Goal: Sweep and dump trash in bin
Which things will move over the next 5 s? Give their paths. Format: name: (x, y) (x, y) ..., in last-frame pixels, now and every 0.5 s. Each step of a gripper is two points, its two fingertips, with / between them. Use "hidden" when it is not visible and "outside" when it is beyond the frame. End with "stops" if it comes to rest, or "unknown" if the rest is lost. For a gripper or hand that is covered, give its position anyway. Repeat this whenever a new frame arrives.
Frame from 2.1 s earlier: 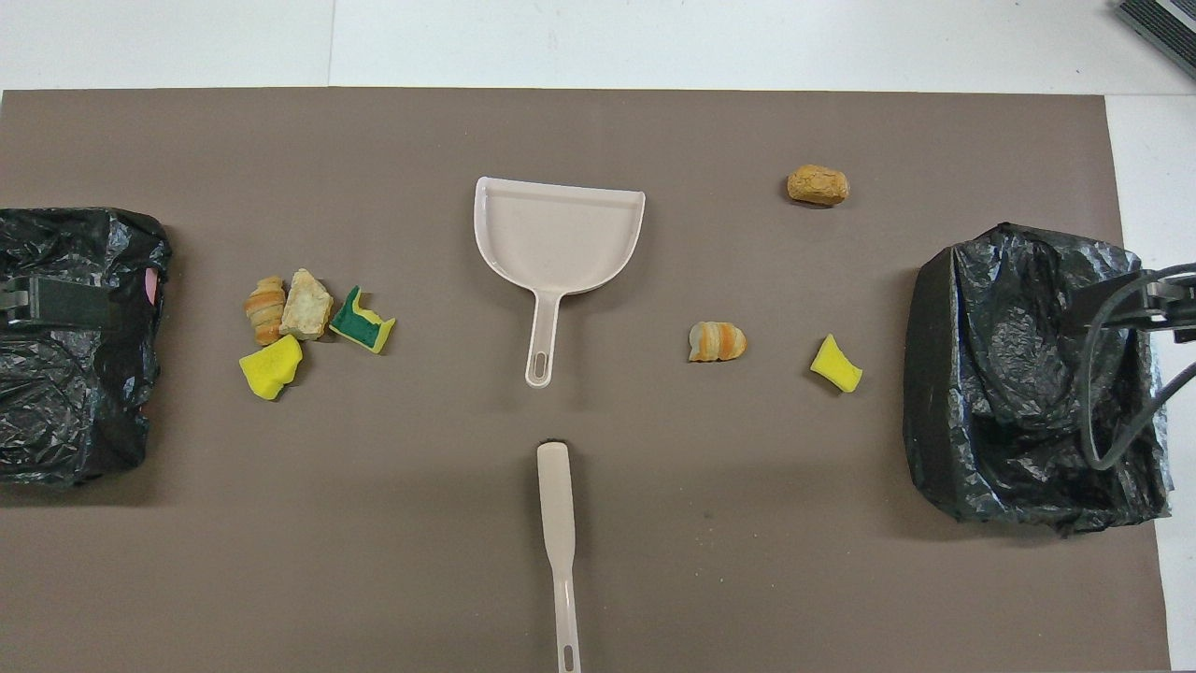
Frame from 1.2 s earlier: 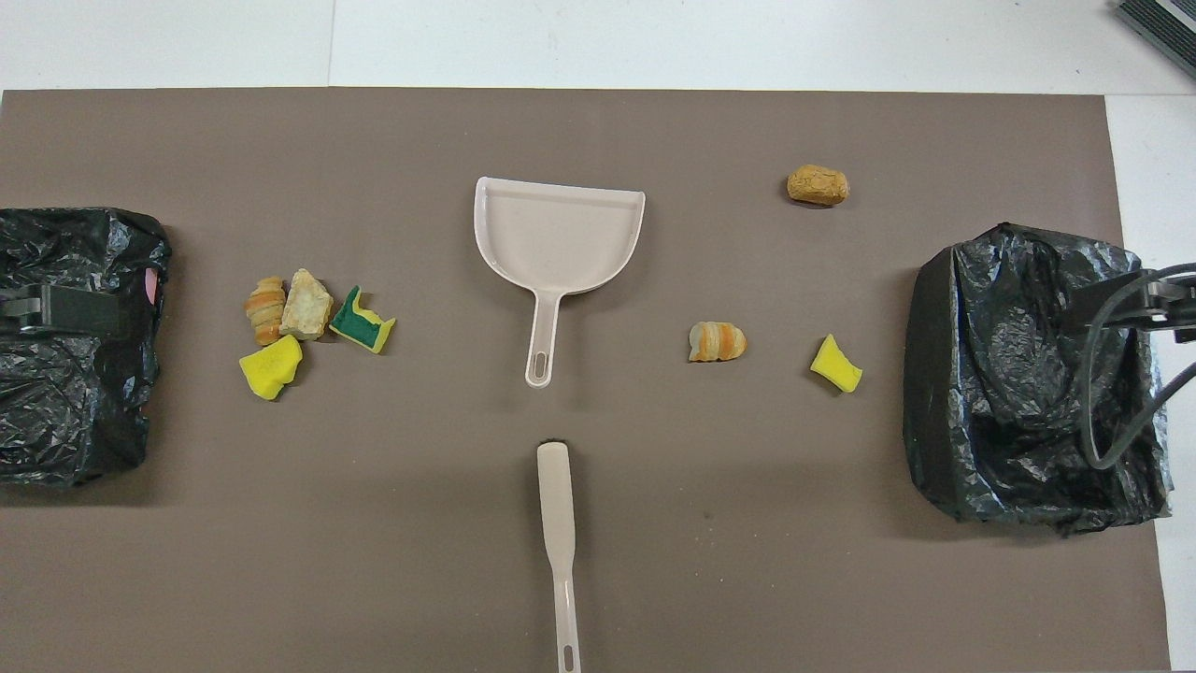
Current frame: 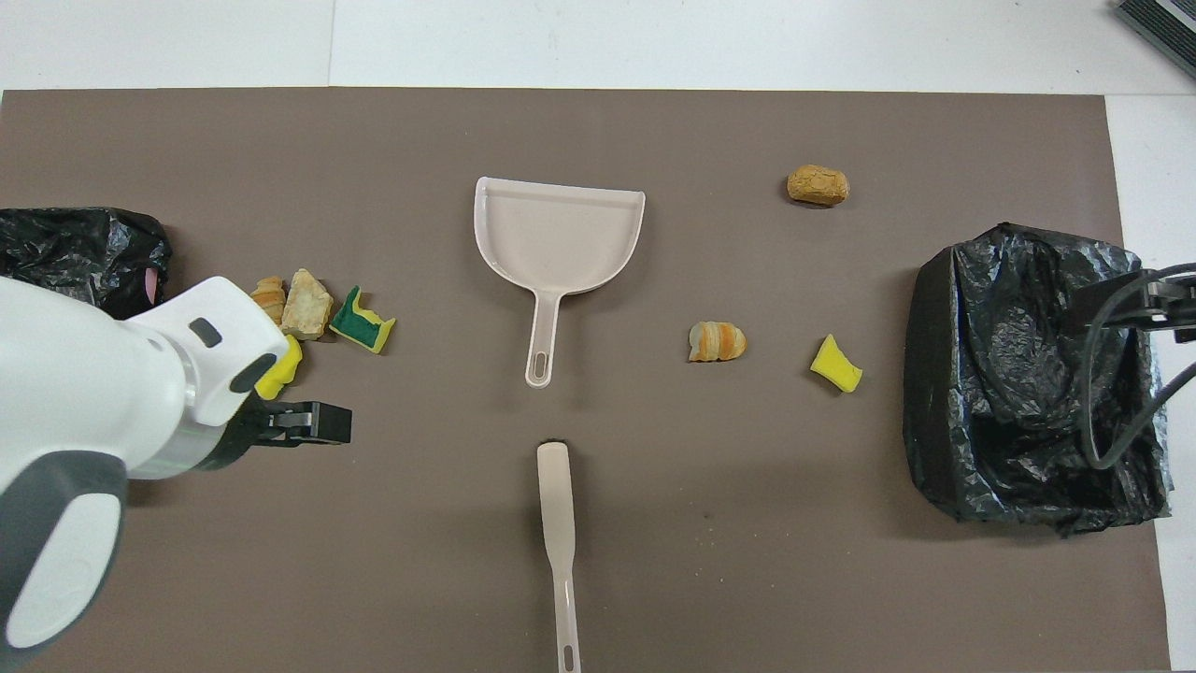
beige hand brush: (559, 548) (559, 548) (559, 548) (559, 548) (559, 548) (560, 548) (555, 546) (526, 531) (456, 506) (351, 472) (258, 415)
robot's left gripper: (336, 431)/(239, 434) (442, 476)/(353, 476) (531, 537)/(450, 532) (591, 584)/(518, 577) (594, 594)/(523, 587) (586, 598)/(532, 592) (565, 593)/(546, 591) (522, 580)/(502, 578) (464, 557)/(443, 553) (351, 523)/(330, 520) (265, 457)/(244, 456)
robot's right gripper: (1175, 329)/(1070, 323) (1175, 329)/(1070, 323) (1175, 329)/(1070, 323) (1174, 329)/(1069, 323) (1110, 322)/(1008, 324) (963, 301)/(870, 301) (949, 296)/(858, 295) (884, 291)/(800, 287) (755, 292)/(679, 280) (632, 323)/(559, 307) (571, 350)/(504, 336)

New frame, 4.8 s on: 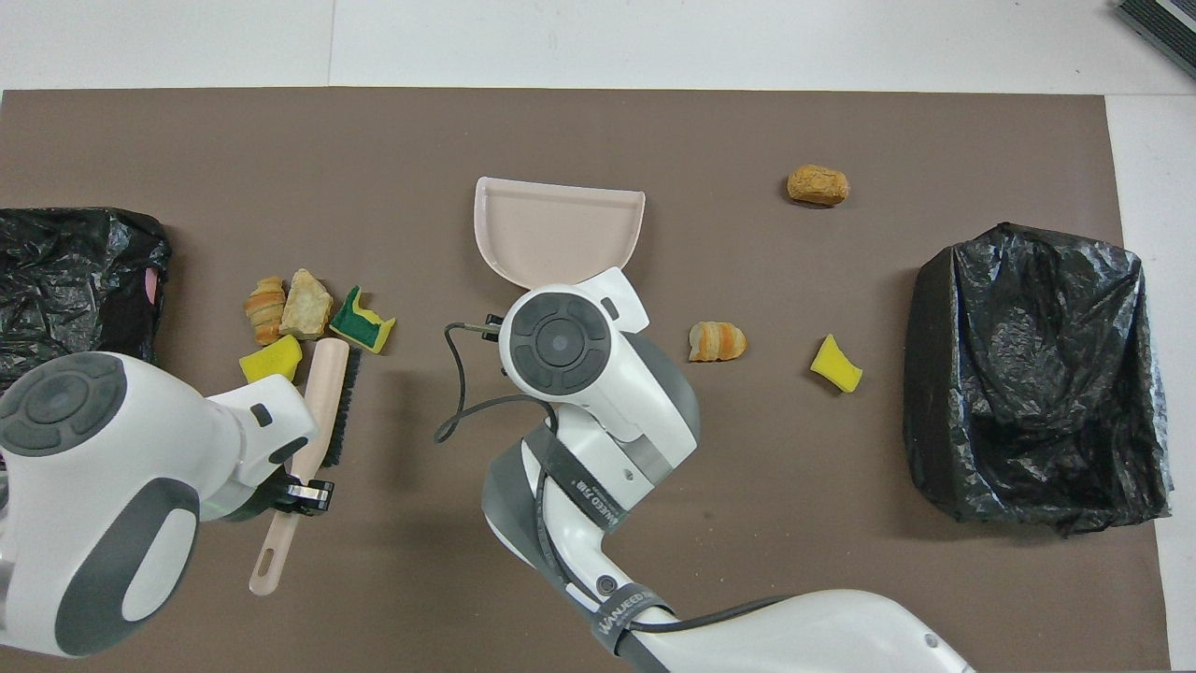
beige dustpan: (557, 249) (557, 249) (557, 249) (564, 243) (566, 231) (603, 229) (635, 255) (640, 303) (622, 342) (612, 351) (600, 356)
beige hand brush: (308, 452) (196, 369) (164, 343) (169, 343) (176, 348) (210, 358) (275, 368) (348, 375) (287, 352) (318, 355) (378, 364)
striped croissant piece: (267, 308) (267, 308) (267, 308) (267, 308) (267, 308) (271, 311) (312, 315) (385, 322) (385, 322) (385, 322) (423, 323)
pale bread chunk: (306, 305) (306, 305) (306, 305) (306, 305) (306, 305) (309, 306) (346, 306) (415, 305) (415, 305) (415, 305) (440, 294)
green and yellow sponge piece: (361, 323) (361, 323) (361, 323) (361, 323) (361, 323) (361, 323) (398, 323) (471, 323) (471, 323) (471, 323) (490, 312)
yellow sponge piece: (271, 366) (271, 366) (271, 366) (271, 366) (271, 366) (280, 367) (326, 372) (400, 380) (398, 380) (398, 380) (425, 394)
robot's left gripper: (307, 502)/(285, 500) (197, 416)/(175, 416) (163, 393)/(141, 393) (179, 390)/(158, 391) (182, 396)/(162, 396) (202, 404)/(183, 404) (294, 411)/(275, 413) (368, 418)/(348, 421) (315, 390)/(295, 398) (329, 400)/(310, 404) (388, 401)/(369, 403)
robot's right gripper: (582, 350)/(513, 333) (570, 344)/(513, 333) (562, 340)/(523, 332) (556, 332)/(533, 328) (570, 313)/(546, 310) (624, 317)/(599, 321) (733, 301)/(713, 315) (739, 324)/(728, 345) (726, 330)/(724, 354) (706, 333)/(706, 357) (695, 333)/(695, 357)

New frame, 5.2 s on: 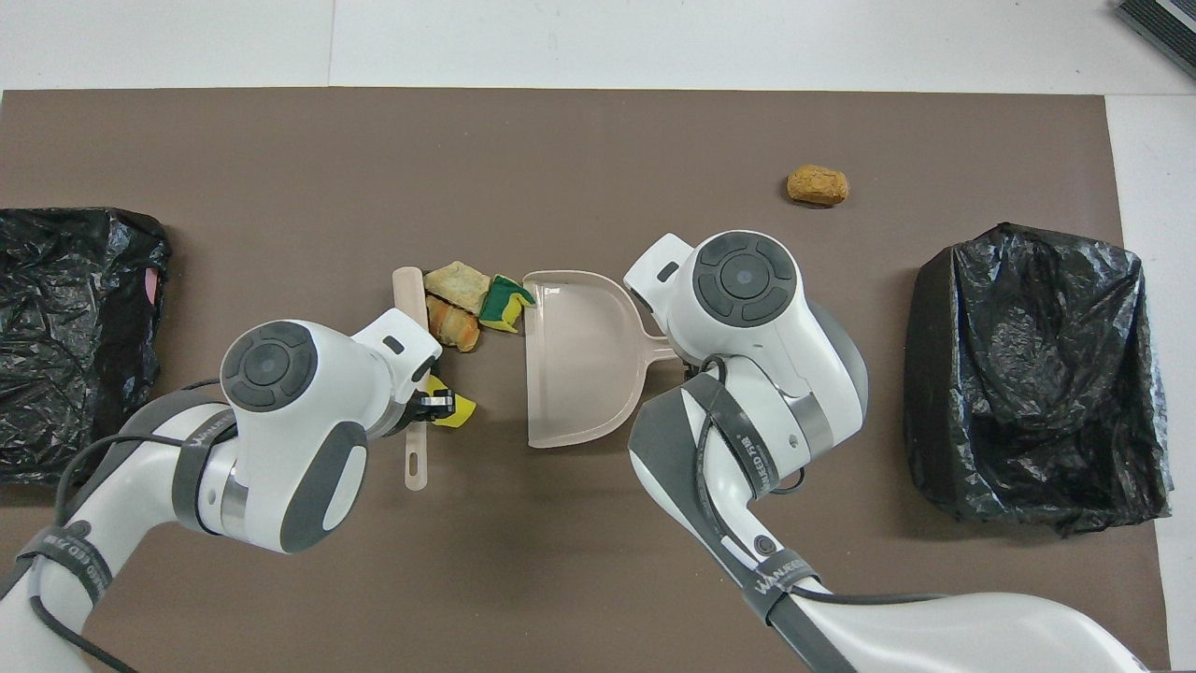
beige hand brush: (413, 368) (483, 390) (457, 400) (440, 447) (436, 478) (468, 444) (477, 397) (423, 372) (432, 375) (484, 410) (470, 423)
striped croissant piece: (450, 323) (511, 342) (499, 344) (491, 343) (484, 342) (486, 336) (491, 312) (489, 313) (505, 320) (533, 329) (542, 338)
pale bread chunk: (458, 286) (570, 316) (568, 320) (568, 320) (568, 320) (567, 320) (564, 322) (564, 322) (572, 319) (583, 314) (598, 327)
green and yellow sponge piece: (505, 303) (602, 366) (600, 370) (600, 370) (600, 370) (599, 371) (596, 372) (596, 372) (596, 375) (596, 380) (604, 391)
yellow sponge piece: (445, 404) hidden (475, 415) (474, 418) (476, 414) (496, 382) (525, 343) (523, 345) (537, 350) (561, 357) (568, 368)
robot's left gripper: (431, 411)/(412, 412) (494, 435)/(475, 434) (470, 444)/(450, 445) (446, 496)/(428, 507) (478, 516)/(461, 528) (505, 466)/(489, 476) (513, 443)/(495, 450) (420, 405)/(399, 405) (418, 408)/(398, 404) (477, 454)/(458, 449) (476, 466)/(456, 465)

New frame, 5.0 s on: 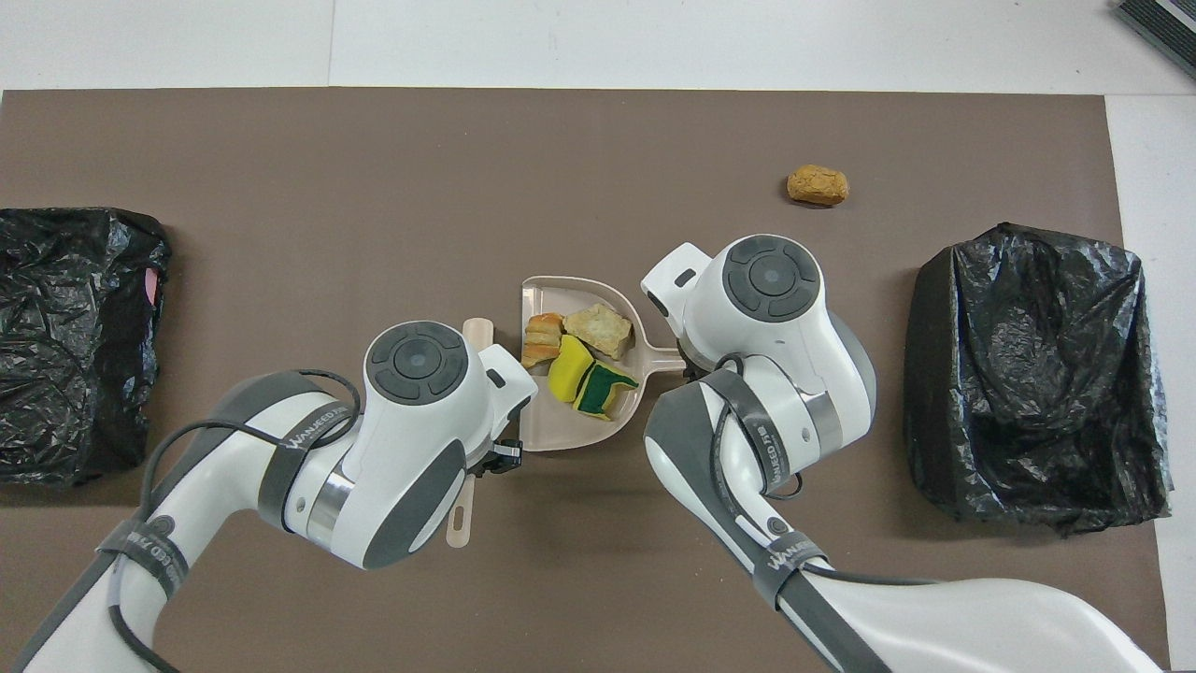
beige dustpan: (591, 361) (591, 352) (629, 322) (757, 295) (946, 308) (1077, 343) (1138, 360) (1140, 364) (1141, 365) (1150, 366) (1176, 363)
beige hand brush: (471, 423) (395, 435) (456, 494) (488, 526) (510, 525) (511, 524) (515, 519) stops
striped croissant piece: (542, 338) (540, 329) (569, 298) (690, 269) (869, 280) (996, 315) (1042, 331) (995, 329) (983, 329) stops
pale bread chunk: (598, 327) (596, 318) (634, 285) (763, 259) (946, 268) (1077, 302) (1134, 320) (1103, 321) (1084, 322) (1049, 318) (1050, 327)
green and yellow sponge piece: (604, 391) (604, 382) (642, 356) (768, 332) (955, 345) (1091, 376) (1148, 392) (1131, 391) (1122, 390) (1116, 385) (1140, 381)
yellow sponge piece: (568, 368) (568, 359) (603, 330) (729, 304) (916, 316) (1049, 350) (1102, 365) (1078, 369) (1061, 372) (1025, 380) (1039, 380)
robot's left gripper: (476, 466)/(456, 465) (411, 484)/(387, 487) (475, 539)/(453, 541) (503, 569)/(482, 571) (524, 565)/(504, 567) (524, 565)/(504, 567) (527, 560)/(507, 561) (532, 557)/(503, 559) (536, 530)/(466, 538) (445, 451)/(373, 465) (308, 431)/(235, 441)
robot's right gripper: (691, 348)/(691, 371) (691, 339)/(691, 362) (742, 309)/(742, 335) (886, 283)/(887, 310) (1083, 289)/(1086, 316) outside outside outside outside outside outside

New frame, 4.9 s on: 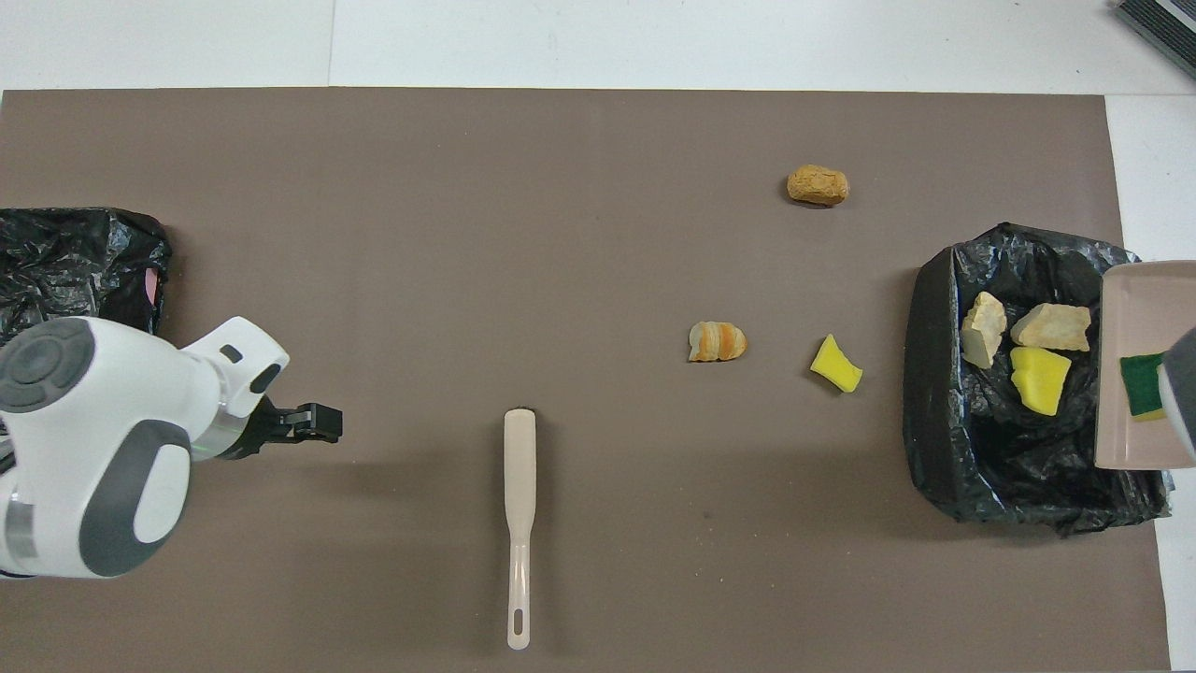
beige dustpan: (1179, 366) (1175, 348) (1164, 348) (1097, 347) (1010, 306) (922, 260) (797, 243) (658, 253) (563, 241) (545, 246) (544, 249)
green and yellow sponge piece: (1149, 385) (1085, 369) (1045, 370) (1045, 370) hidden (1045, 370) hidden (1045, 370) stops
robot's left gripper: (329, 431)/(257, 442) (218, 410)/(142, 418) (149, 368)/(58, 373) (73, 343)/outside (56, 343)/outside (60, 350)/outside (48, 352)/outside stops
robot's right gripper: outside outside outside outside (1168, 355)/(1152, 380) (1026, 353)/(998, 367) (842, 335)/(814, 338) (673, 346)/(646, 344) (559, 336)/(534, 332) (540, 332)/(517, 328) (541, 344)/(470, 340)

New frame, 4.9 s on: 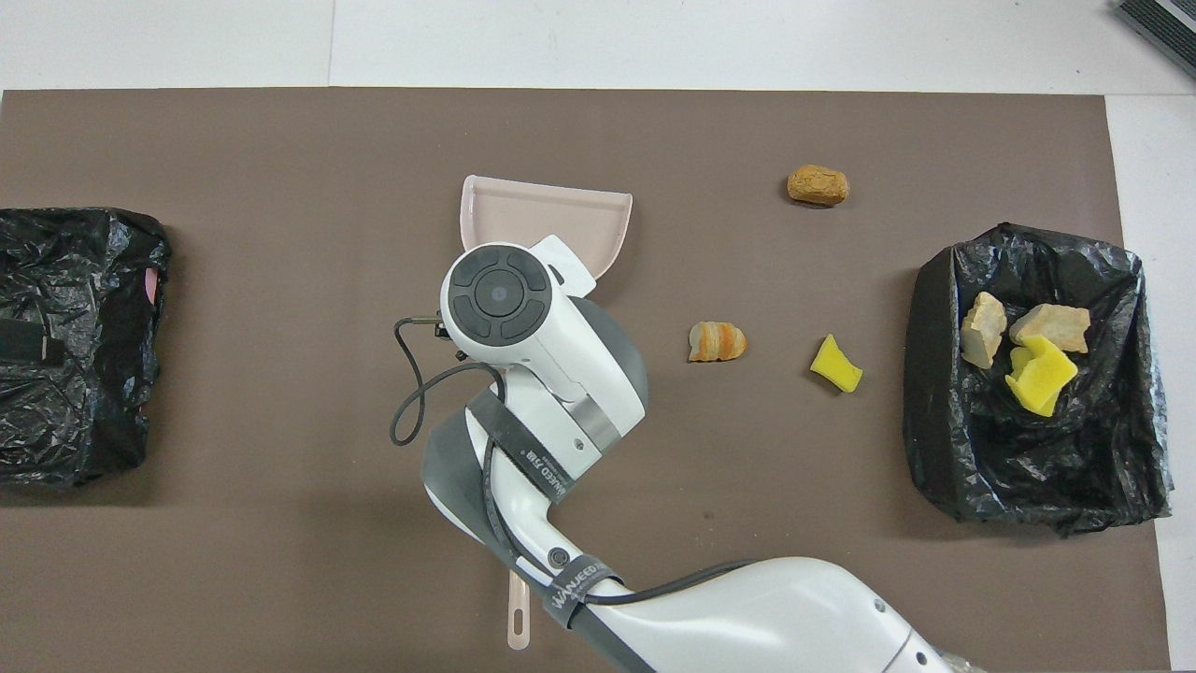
beige hand brush: (520, 518) (520, 518) (520, 518) (520, 518) (520, 519) (525, 521) (584, 479) (688, 416) (786, 323) (844, 227) (852, 187)
robot's left gripper: (48, 353)/outside (48, 353)/outside (48, 353)/outside (49, 353)/outside (140, 316)/(29, 313) (327, 266)/(236, 255) (461, 270)/(385, 257) (534, 287)/(463, 274) (552, 331)/(488, 316) (550, 329)/(485, 313) (510, 331)/(487, 325)
robot's right gripper: (534, 337)/(479, 333) (568, 374)/(486, 369) (569, 486)/(490, 486) (551, 561)/(481, 560) (539, 570)/(489, 568) (531, 570)/(512, 569) (582, 538)/(561, 537) (706, 471)/(684, 471) (812, 366)/(791, 371) (883, 262)/(865, 272) (891, 204)/(874, 215)

